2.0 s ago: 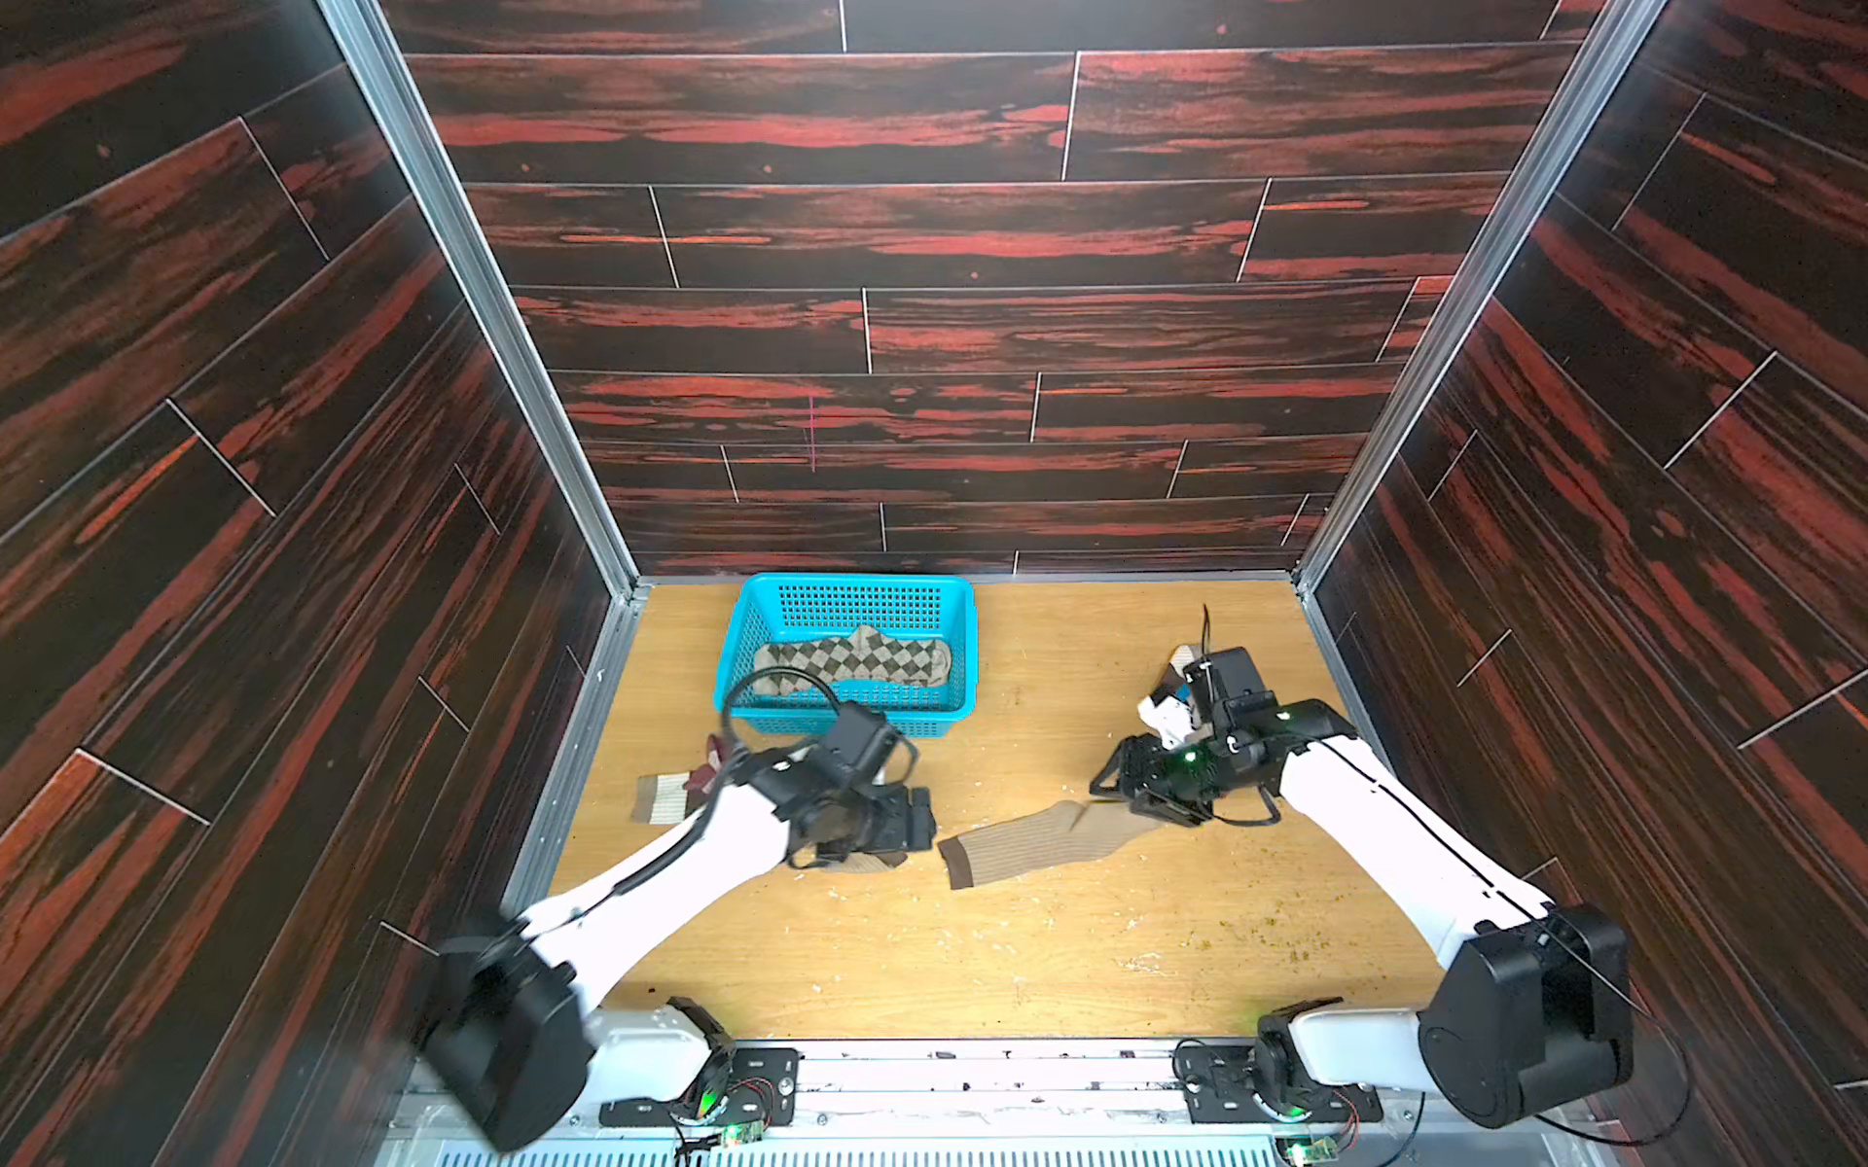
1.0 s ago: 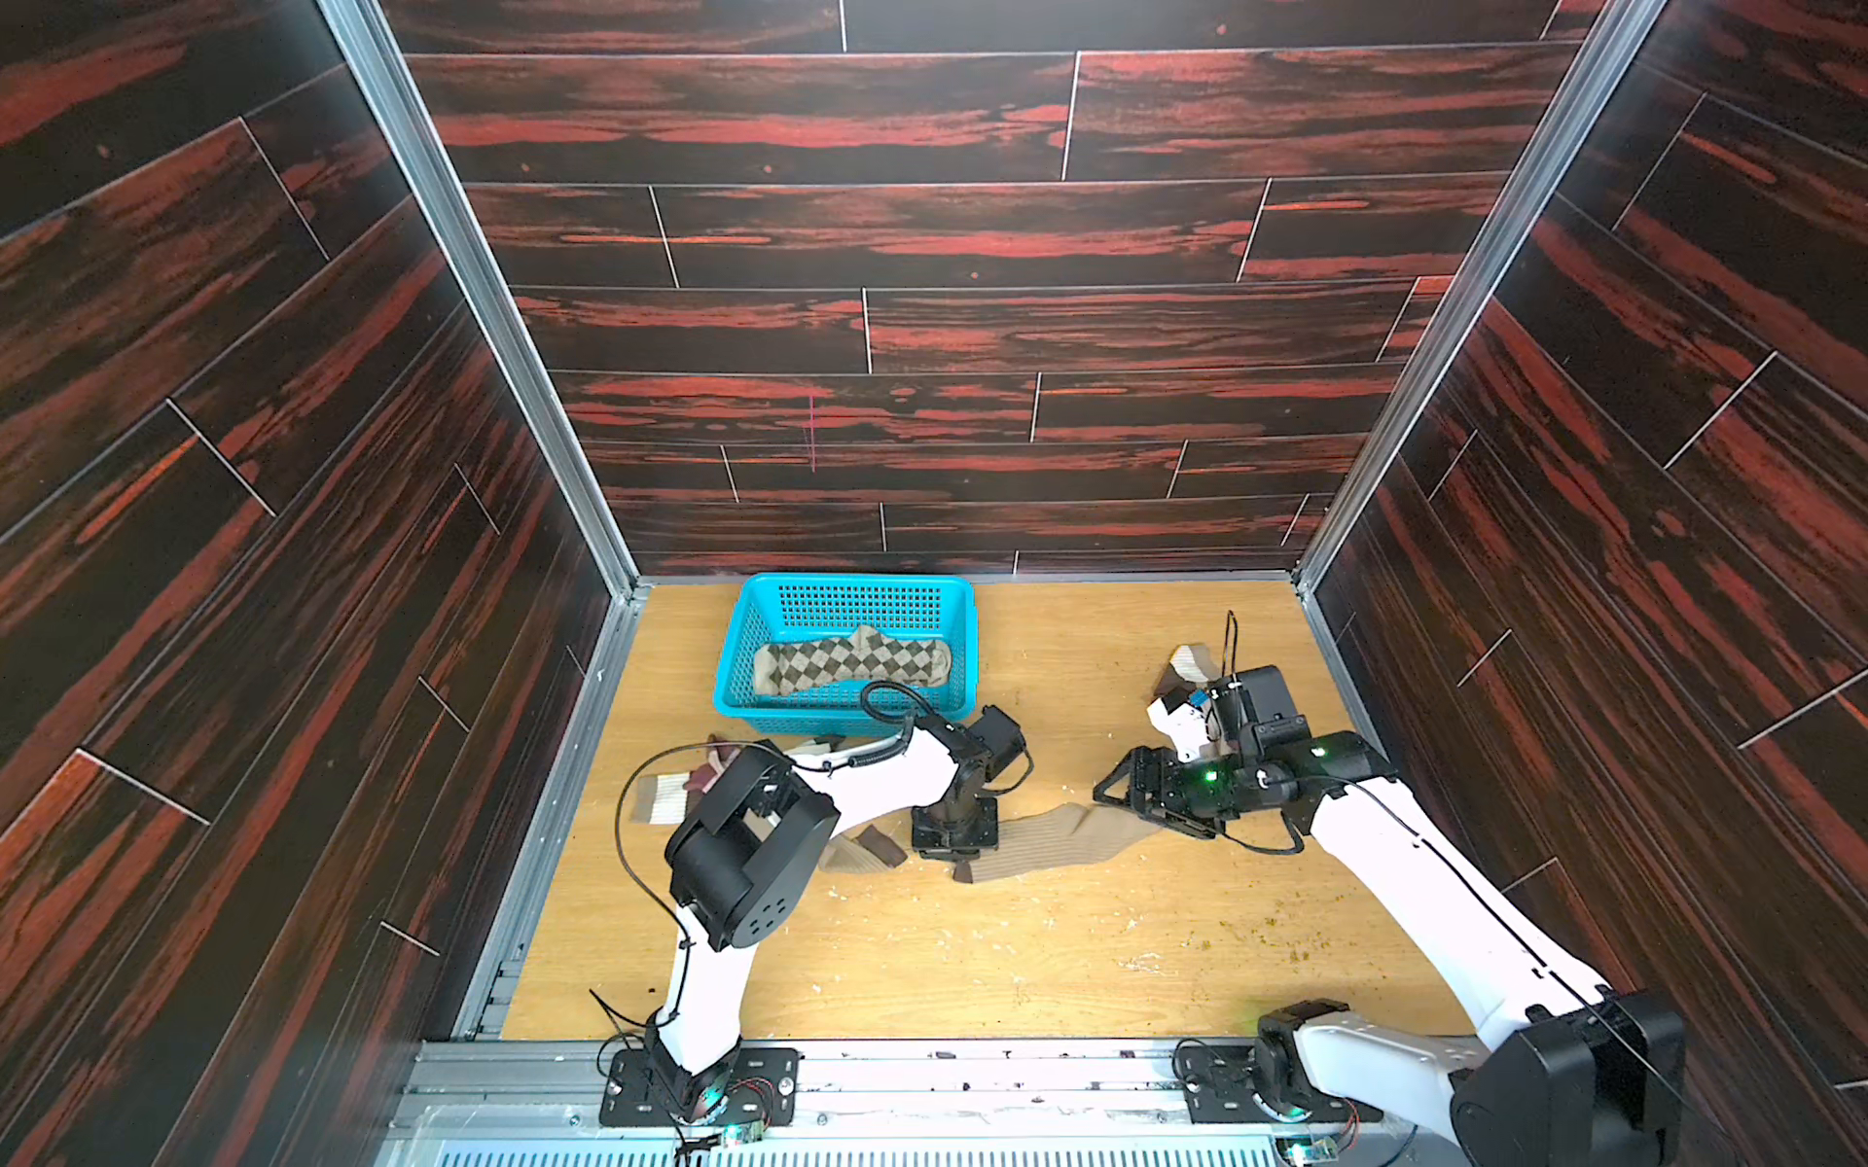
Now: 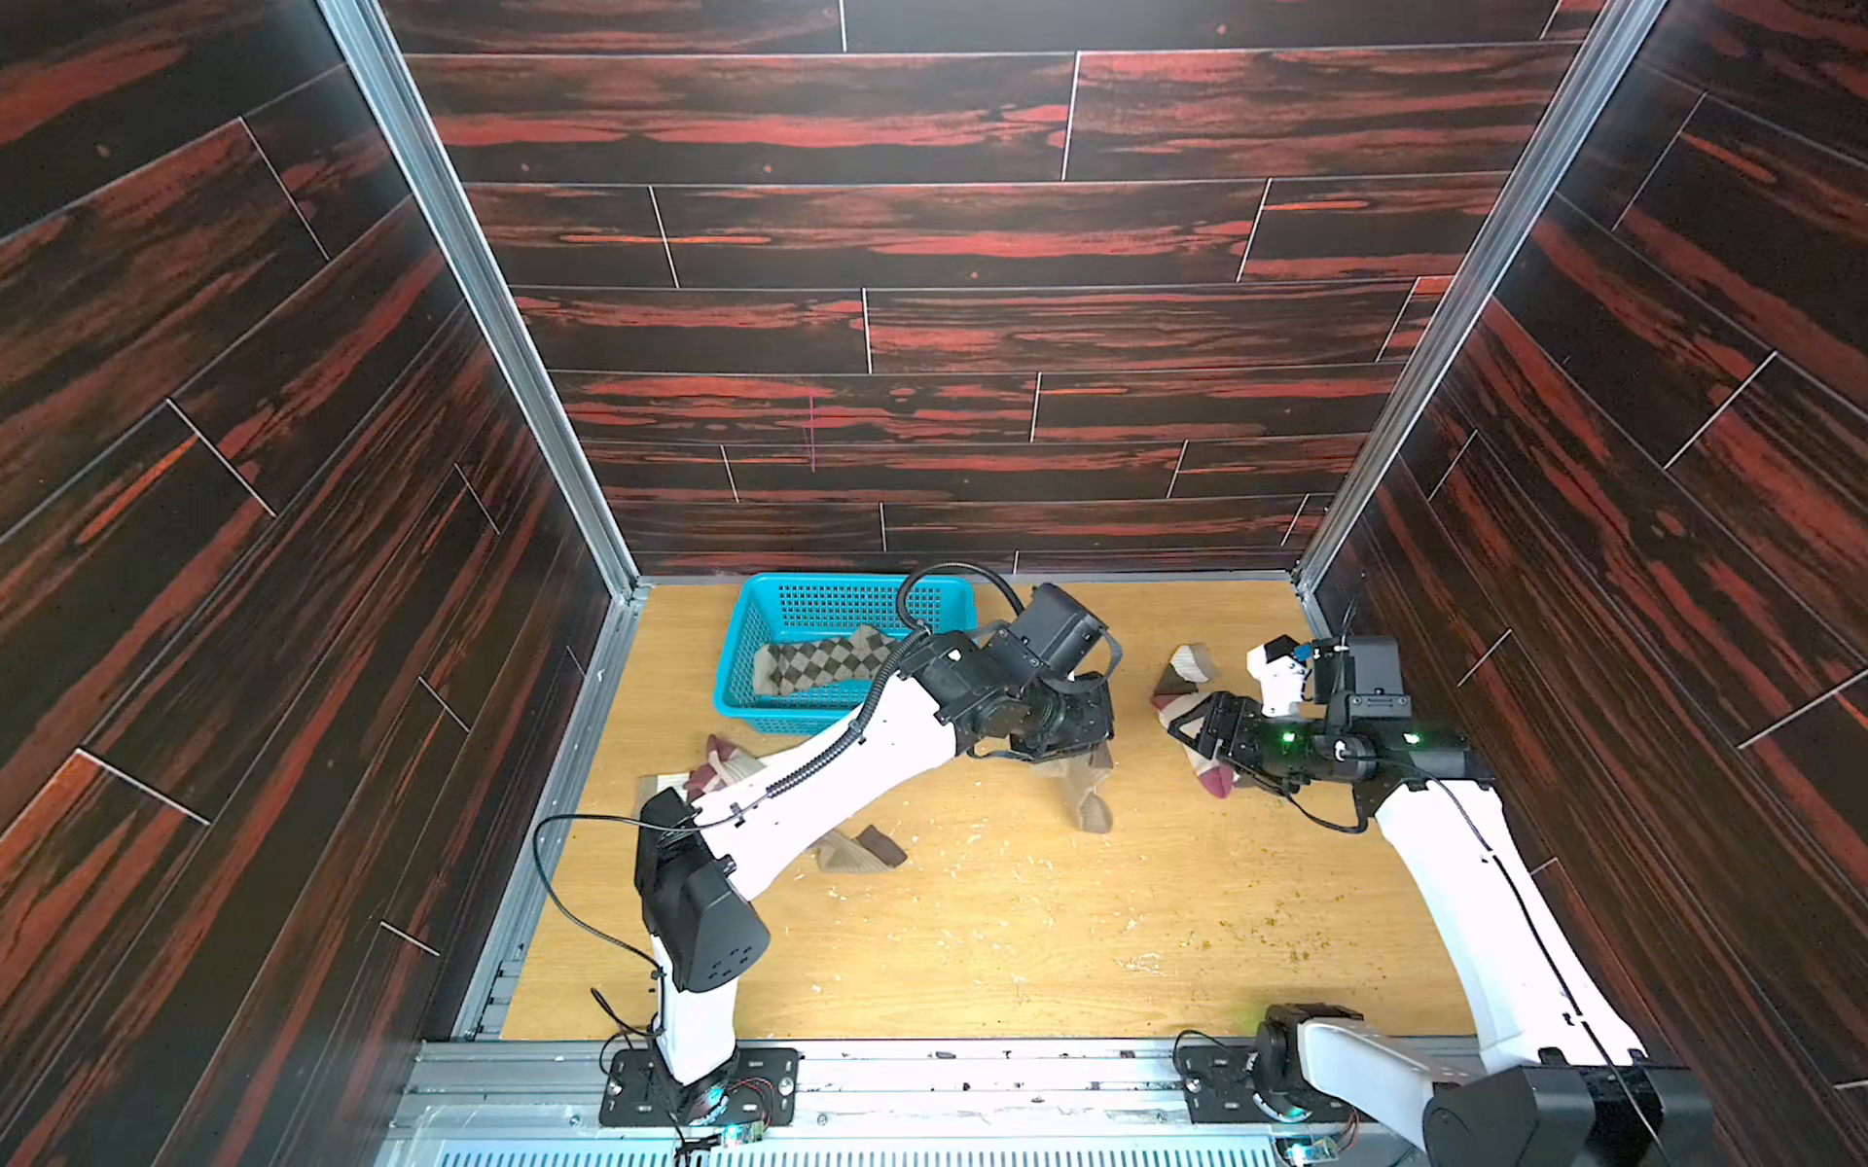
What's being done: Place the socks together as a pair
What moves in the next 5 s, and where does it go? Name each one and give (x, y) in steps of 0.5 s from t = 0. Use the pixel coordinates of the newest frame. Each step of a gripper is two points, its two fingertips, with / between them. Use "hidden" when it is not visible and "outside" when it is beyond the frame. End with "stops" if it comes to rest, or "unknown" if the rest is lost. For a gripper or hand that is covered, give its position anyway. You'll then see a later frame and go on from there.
brown ribbed sock: (1086, 782) (1050, 840) (1029, 865) (1046, 863) stops
brown ribbed sock: (814, 829) (814, 829) (814, 829) (814, 829) (814, 829) (814, 829) (815, 832) (834, 849) (899, 863) (899, 857) (922, 858)
robot's left gripper: (1100, 734)/(1102, 734) (978, 857)/(980, 857) (904, 899)/(939, 893) (845, 855)/(908, 836) (853, 854)/(896, 856) (856, 870)/(888, 878) (874, 855)/(875, 855) (926, 841)/(927, 841) (986, 867)/(987, 867) (982, 813)/(1006, 817) (895, 820)/(961, 811)
robot's right gripper: (1171, 728)/(1215, 753) (1136, 794)/(1157, 808) (1094, 859)/(1101, 863) (1132, 860)/(1138, 865) (1120, 801)/(1158, 824) (1117, 802)/(1156, 823) (1114, 804)/(1151, 824) (1108, 813)/(1144, 832) (1105, 830)/(1140, 850) (1103, 844)/(1139, 864) (1095, 845)/(1131, 864)

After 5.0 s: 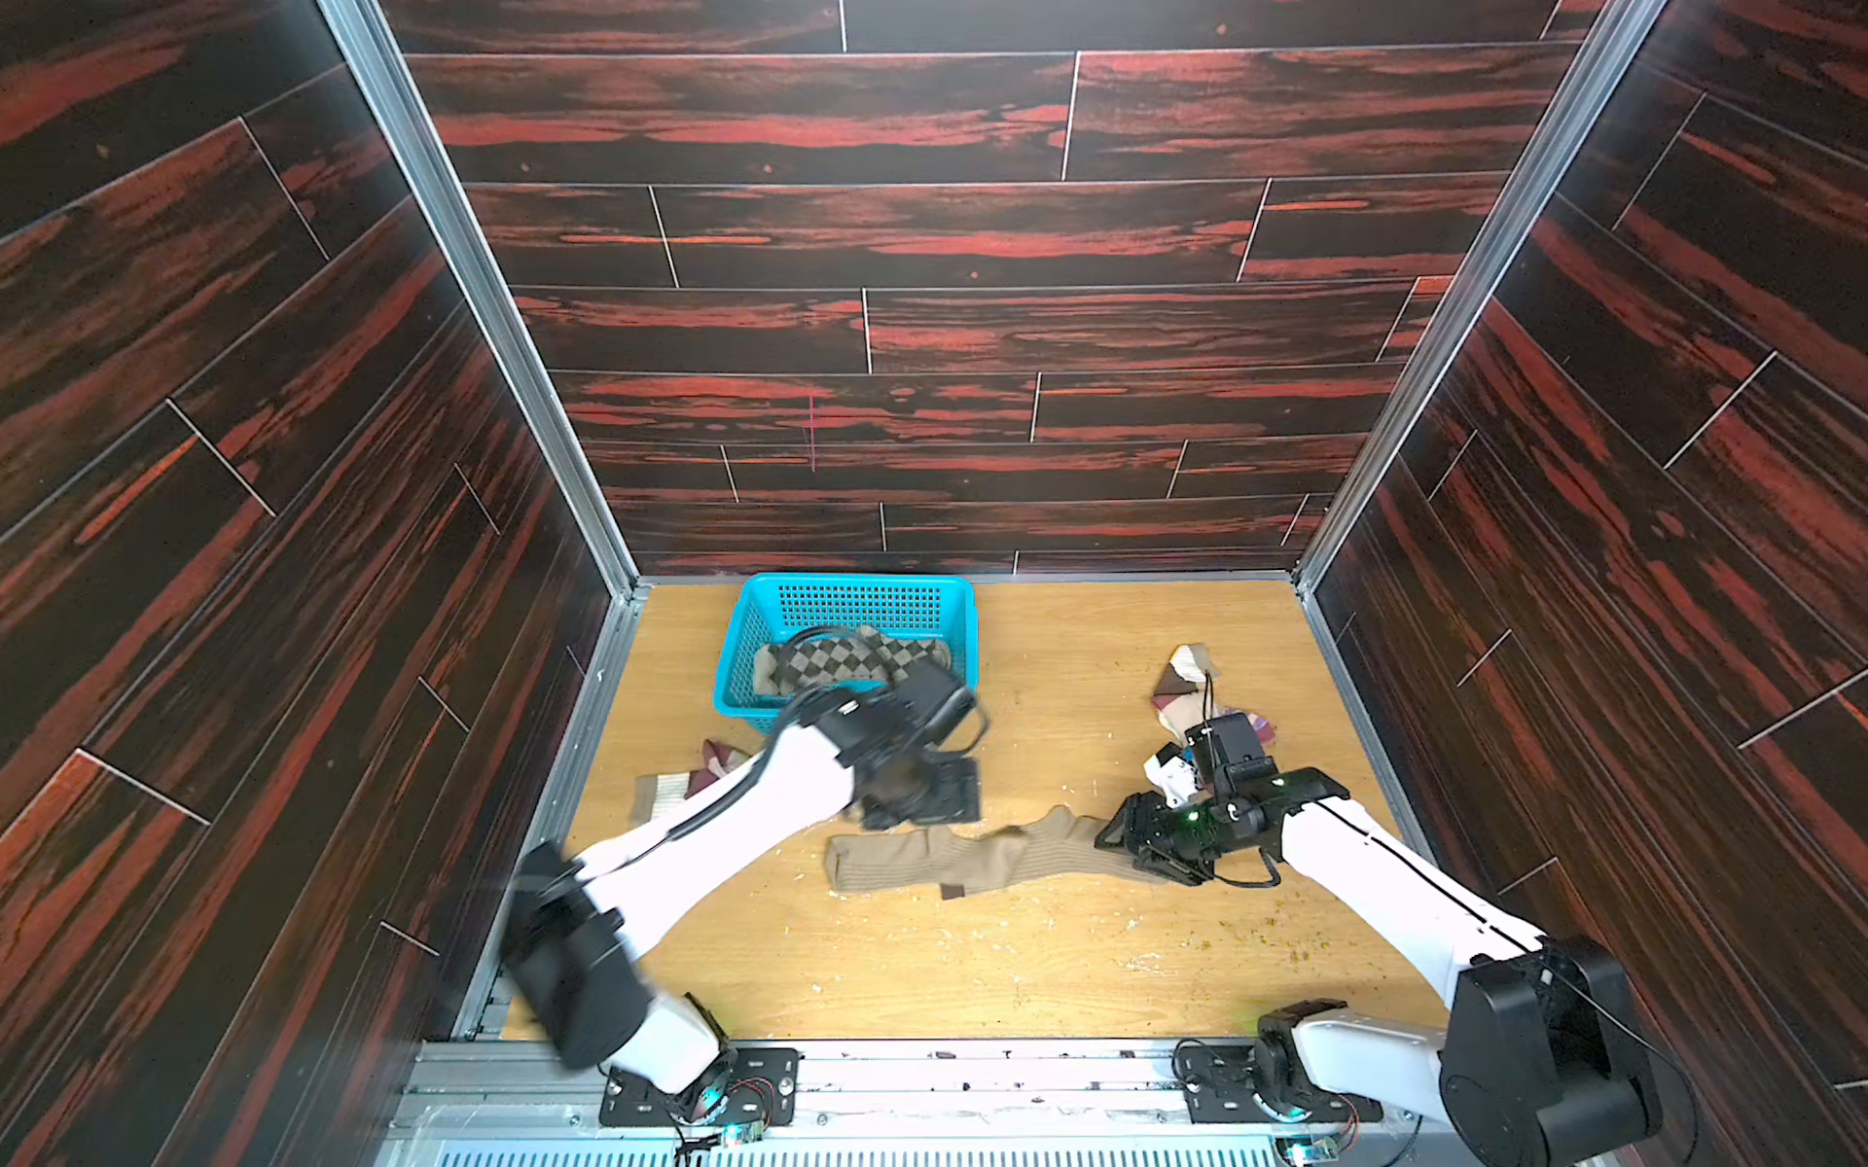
brown ribbed sock: (922, 858) (922, 858) (922, 858) (922, 858) (919, 858) (897, 860) hidden (887, 896) stops
robot's left gripper: (905, 814)/(971, 808) (813, 872)/(866, 852) (828, 882)/(834, 879) (800, 862)/(838, 846) (819, 885)/(838, 878) (796, 850)/(797, 849) (721, 743)/(723, 742) (943, 846)/(945, 846) (979, 860)/(1053, 849) (900, 845)/(970, 816) (757, 934)/(814, 891)
robot's right gripper: (1096, 844)/(1131, 864) (1084, 835)/(1121, 853) (1086, 836)/(1122, 853) (1086, 836)/(1122, 853) (1087, 837)/(1124, 854) (1088, 837)/(1124, 854) (1089, 840)/(1125, 856) (1099, 843)/(1137, 858) (1106, 856)/(1145, 873) (1046, 859)/(1080, 870) (1009, 892)/(1038, 898)

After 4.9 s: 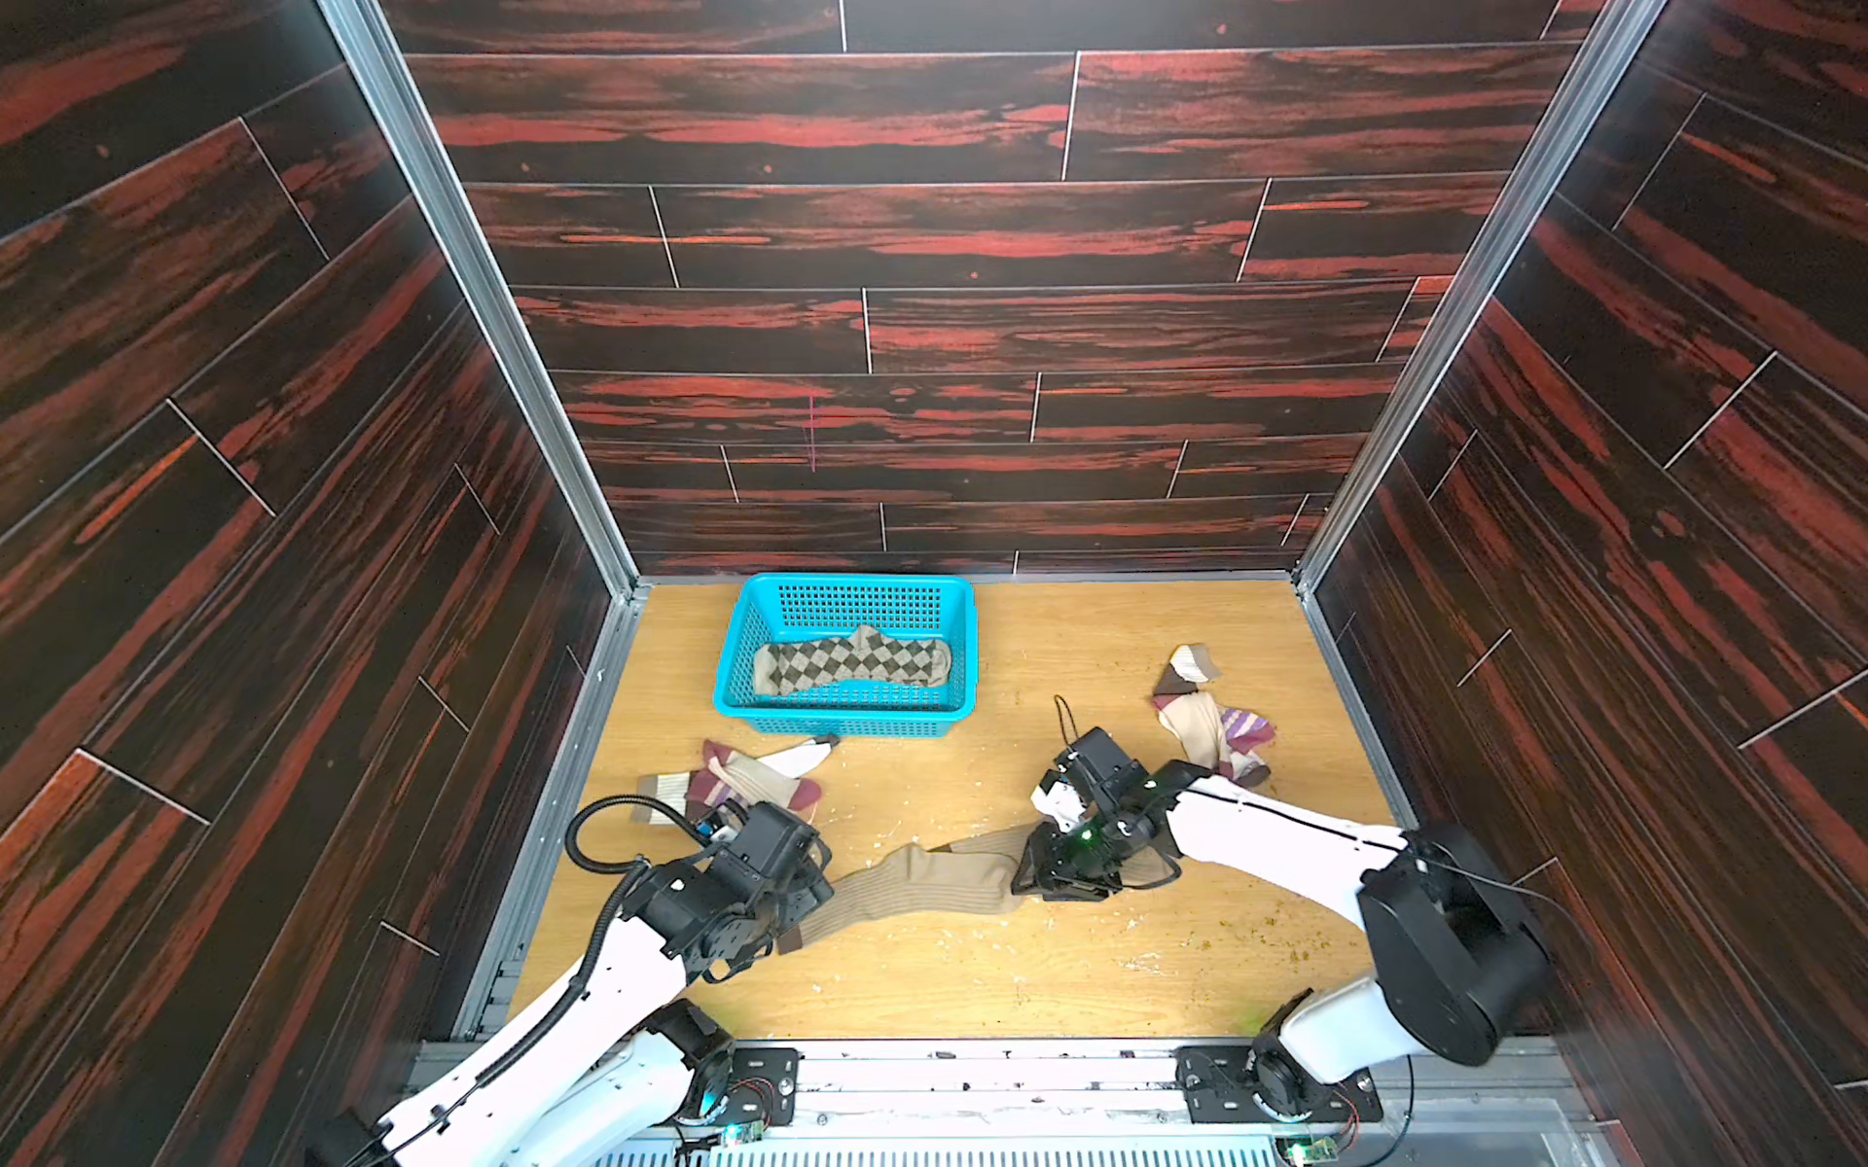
brown ribbed sock: (899, 890) (899, 890) (909, 876) (959, 834) (1026, 806) (1052, 814) (1054, 833) stops
robot's left gripper: (758, 927)/(815, 882) (773, 942)/(807, 918) (796, 926)/(798, 925) (845, 834)/(847, 833) (933, 790)/(935, 789) (962, 803)/(964, 802) (953, 838)/(955, 837) (939, 869)/(954, 862) (915, 888)/(966, 868) (921, 884)/(959, 875) (954, 869)/(958, 868)
robot's right gripper: (1013, 891)/(1042, 897) (1010, 896)/(1027, 899) (1019, 890)/(1019, 890) (1045, 840)/(1045, 841) (1139, 799)/(1139, 800) (1160, 830)/(1160, 830) (1160, 843)/(1161, 843) (1160, 859)/(1183, 870) (1155, 856)/(1190, 872) (1150, 855)/(1184, 871) (1154, 871)/(1155, 872)

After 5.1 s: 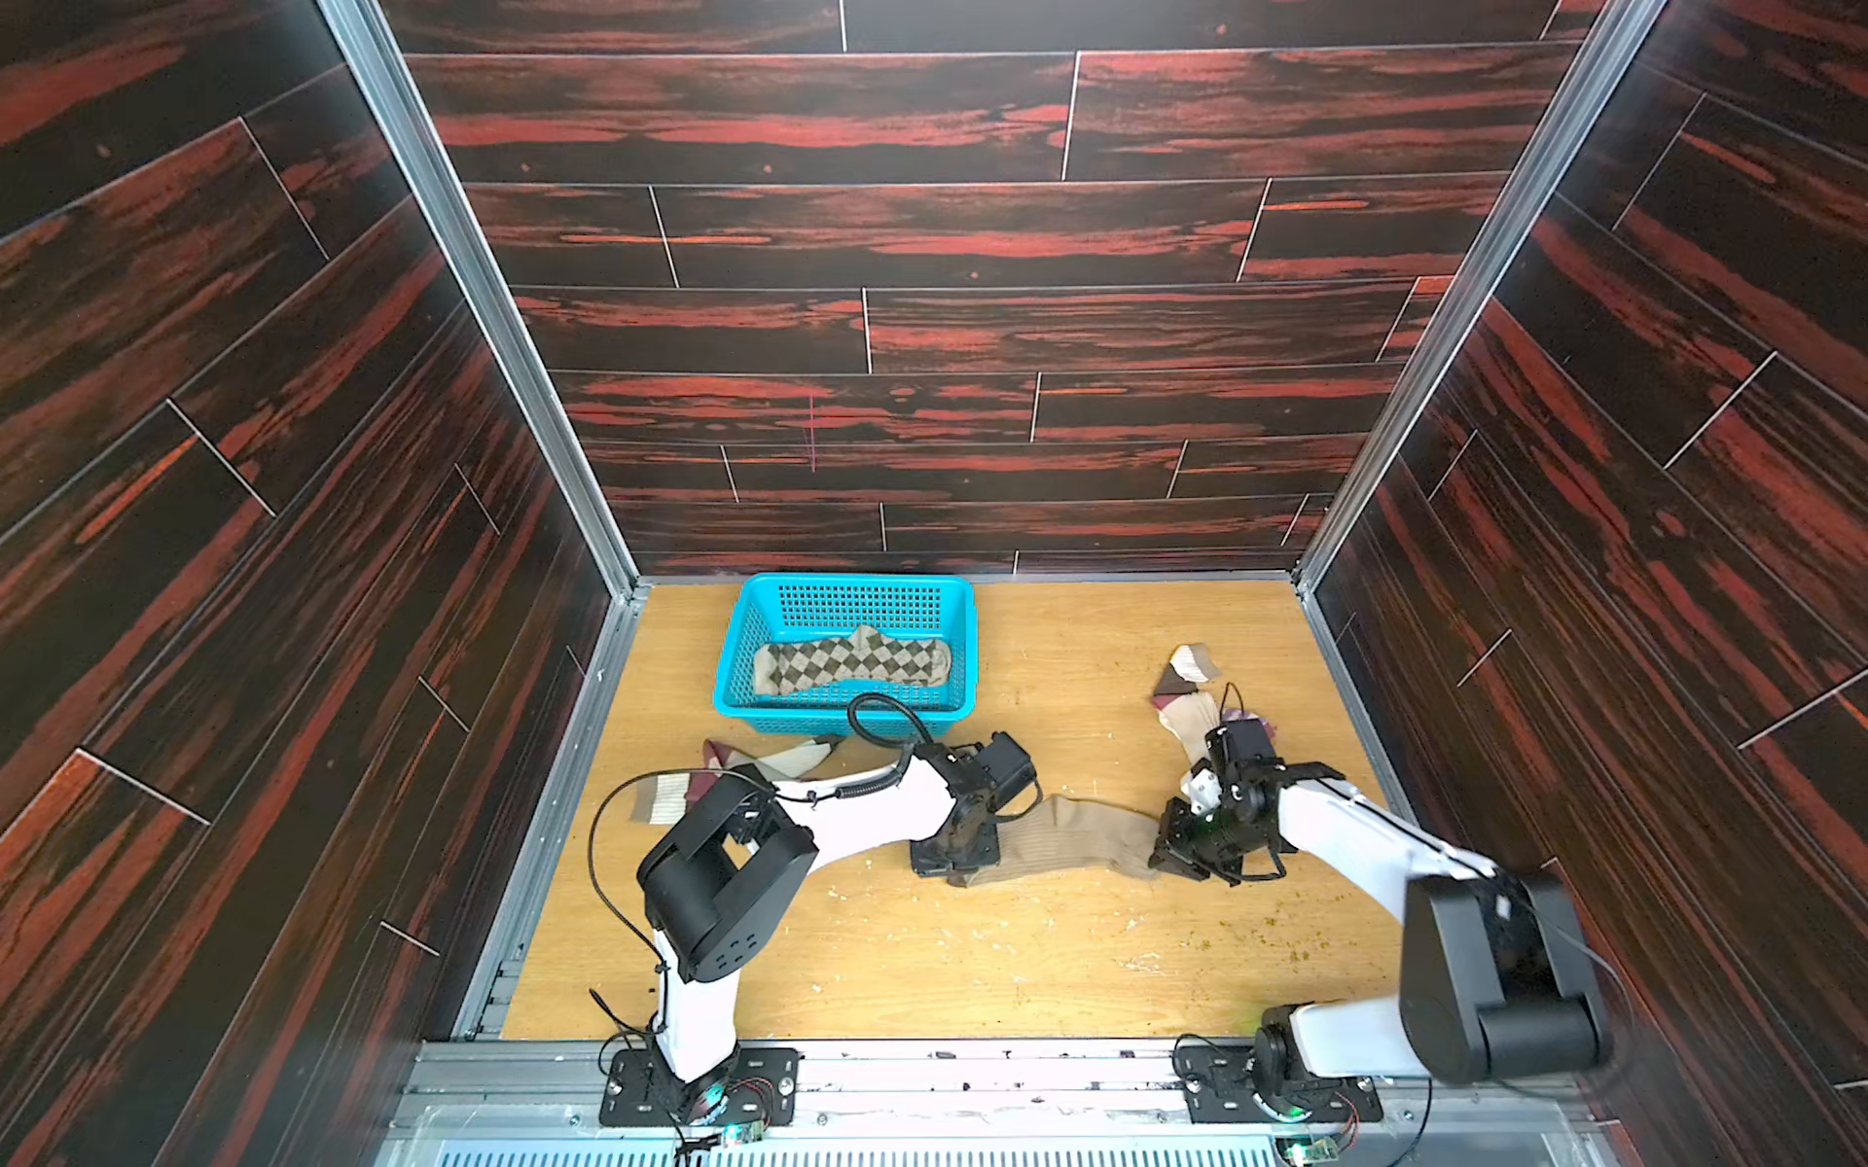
brown ribbed sock: (1057, 843) (978, 747) (899, 651) (852, 607) (850, 634) (849, 657) stops
brown ribbed sock: (1057, 837) (978, 741) (899, 645) (852, 601) (850, 630) (849, 654) stops
robot's left gripper: (956, 863)/(959, 862) (925, 745)/(928, 744) (783, 640)/(787, 638) (748, 619)/(751, 618) (753, 625)/(756, 624) (751, 666)/(768, 661) (732, 644)/(774, 625) (731, 589)/(792, 564) (856, 745)/(919, 741) (847, 741)/(909, 736) (837, 742)/(897, 737)
robot's right gripper: (1151, 863)/(1152, 864) (1123, 759)/(1124, 759) (1003, 641)/(1004, 641) (935, 596)/(936, 597) (927, 630)/(928, 631) (921, 638)/(935, 648) (940, 636)/(964, 649) (1156, 647)/(1188, 665) (1201, 764)/(1231, 784) (1222, 775)/(1226, 777) (1227, 704)/(1228, 705)

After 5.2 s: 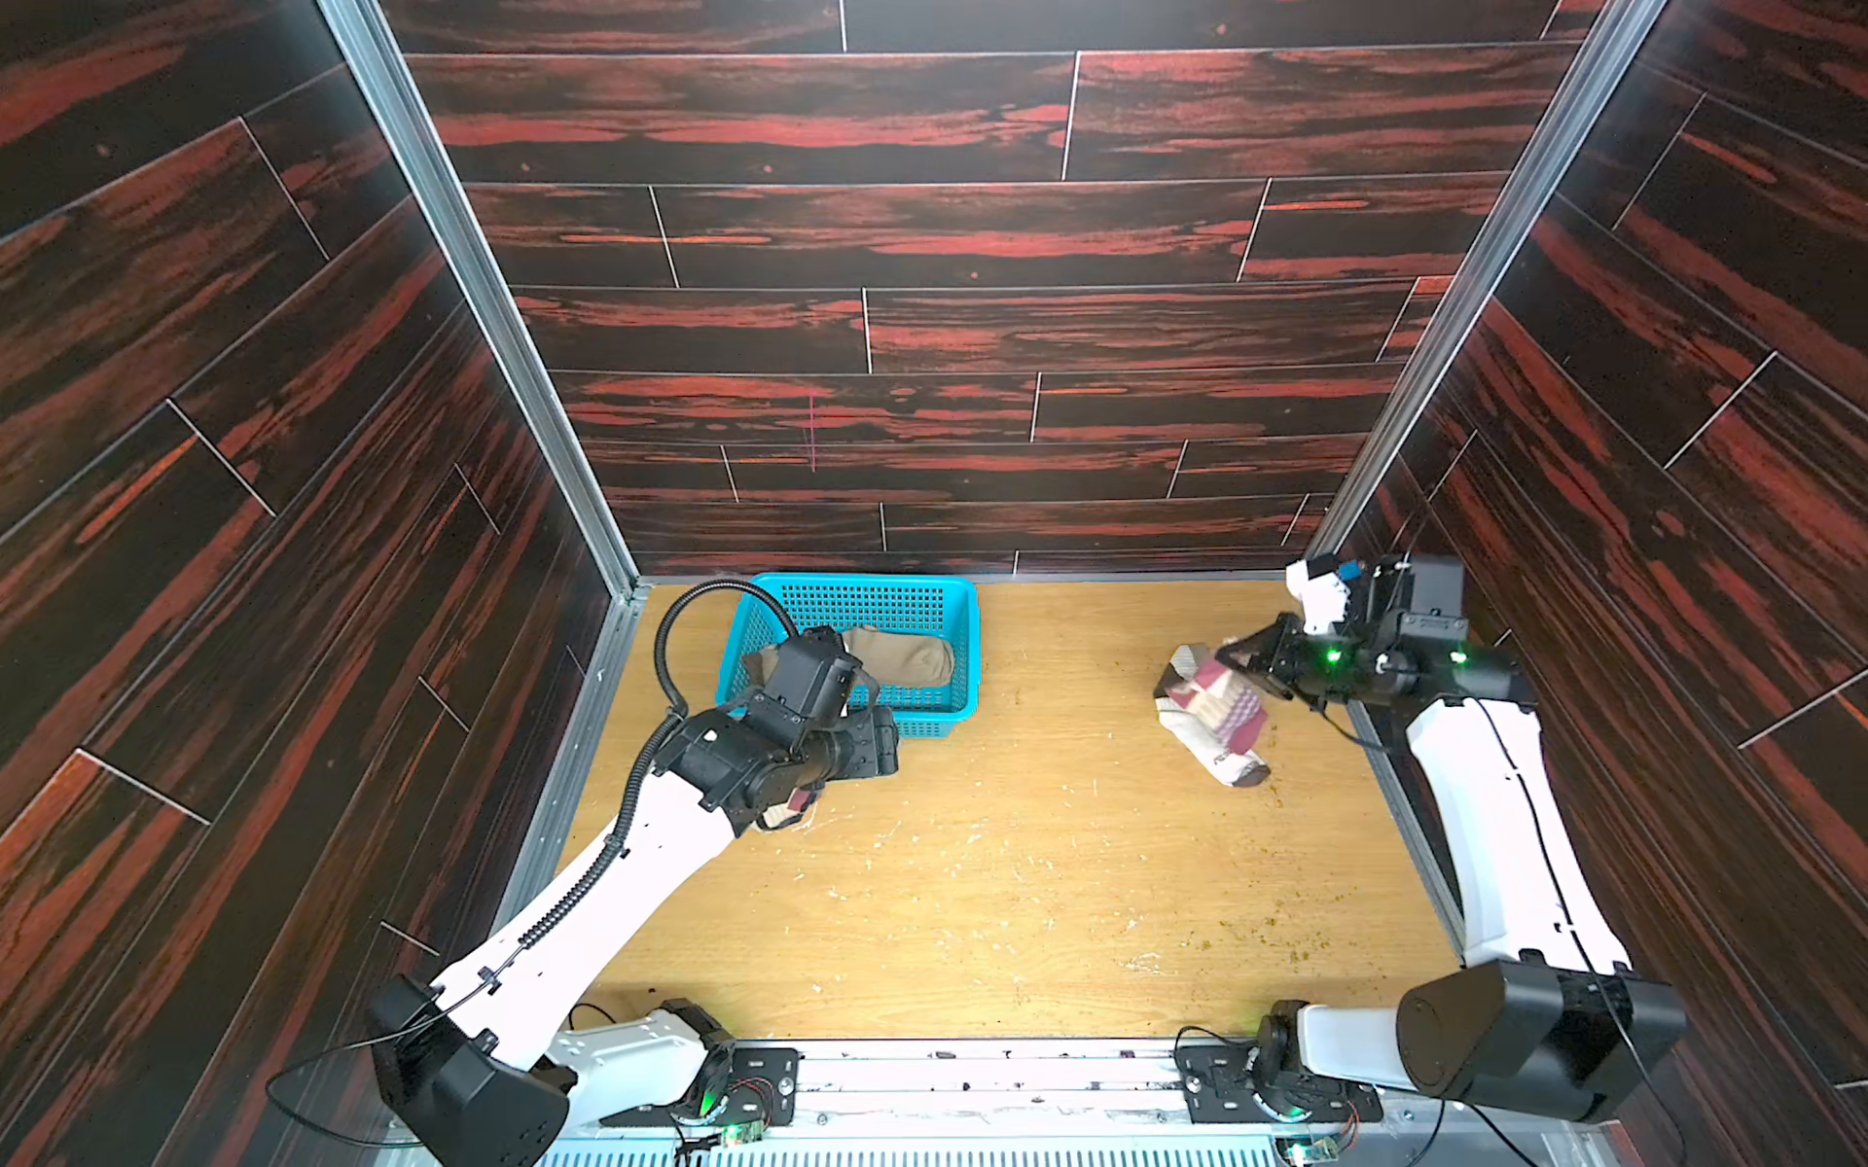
cream sock with purple stripes: (1214, 694) (1109, 709) (1107, 749) (1131, 712) (1110, 809) (1099, 815) (1090, 820) (1086, 826) (1081, 836) (1058, 842) (1034, 848)
robot's left gripper: (834, 741)/(895, 735) (822, 730)/(884, 722) (793, 729)/(859, 717) (793, 737)/(863, 726) (787, 764)/(857, 753) (786, 777)/(853, 766) (831, 797)/(897, 793) (937, 847)/(992, 851) (963, 855)/(1012, 859) (1034, 877)/(1050, 877) (966, 896)/(976, 895)
robot's right gripper: (1218, 654)/(1219, 654) (1154, 661)/(1154, 661) (1094, 696)/(1094, 697) (1143, 675)/(1143, 675) (1022, 845)/(1022, 846) (1009, 871)/(1020, 877) (1056, 878)/(1096, 902) (1073, 817)/(1074, 818) (1087, 850)/(1088, 850) (1126, 807)/(1130, 811) (1135, 763)/(1153, 777)

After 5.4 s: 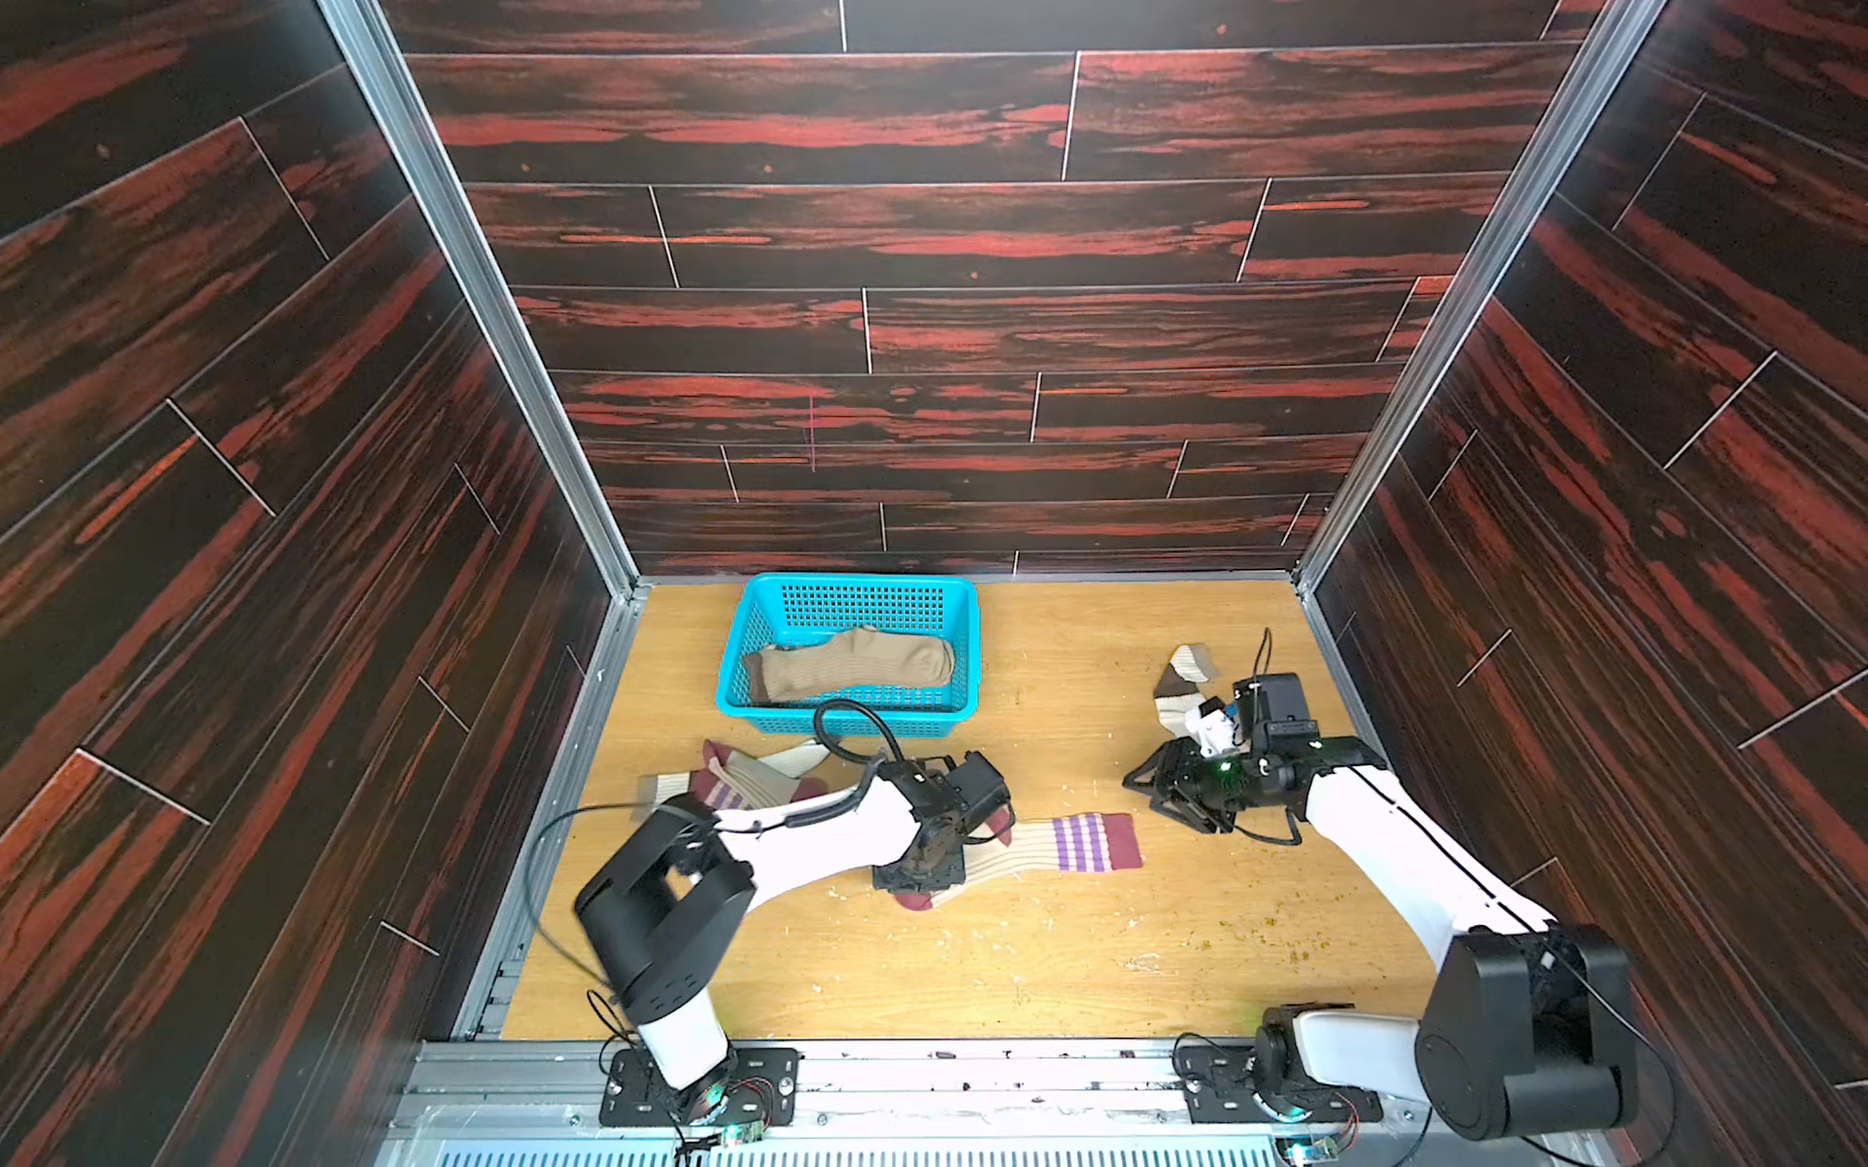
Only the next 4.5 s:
cream sock with purple stripes: (1016, 852) (1014, 853) (998, 857) (785, 862) (875, 873) (928, 871) stops
robot's left gripper: (907, 875)/(928, 874) (870, 898)/(915, 875) (897, 894)/(902, 891) (786, 779)/(791, 777) (968, 849)/(971, 849) (1035, 860)/(1100, 854) (794, 773)/(861, 728) (649, 851)/(699, 793) (685, 799)/(714, 761) (702, 778)/(717, 759)
robot's right gripper: (1124, 782)/(1149, 803) (1112, 795)/(1136, 817) (1111, 791)/(1135, 812) (1109, 787)/(1135, 808) (1117, 795)/(1145, 815) (1135, 787)/(1165, 807) (1127, 780)/(1158, 801) (1089, 792)/(1121, 810) stops

